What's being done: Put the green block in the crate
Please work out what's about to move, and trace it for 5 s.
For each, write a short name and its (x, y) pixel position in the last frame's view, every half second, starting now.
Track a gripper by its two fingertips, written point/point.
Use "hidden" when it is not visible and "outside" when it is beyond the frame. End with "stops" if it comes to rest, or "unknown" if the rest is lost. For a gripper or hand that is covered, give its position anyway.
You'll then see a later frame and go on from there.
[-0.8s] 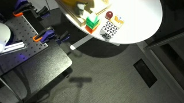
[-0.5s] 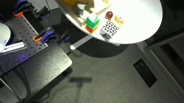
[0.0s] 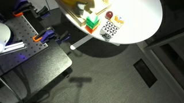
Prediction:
green block: (93, 21) (93, 21) (93, 21) (93, 21) (93, 21) (93, 21) (93, 21) (92, 20) (93, 16) (95, 10) (93, 4)
black robot gripper: outside outside outside (88, 0)/(99, 6) (87, 1)/(99, 13) (89, 5)/(101, 16) (89, 10)/(100, 21) (89, 14)/(97, 23) (91, 10)/(98, 18) (92, 4)/(100, 12) (91, 0)/(98, 4)

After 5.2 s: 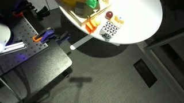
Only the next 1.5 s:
green block: (92, 1) (90, 8) stops

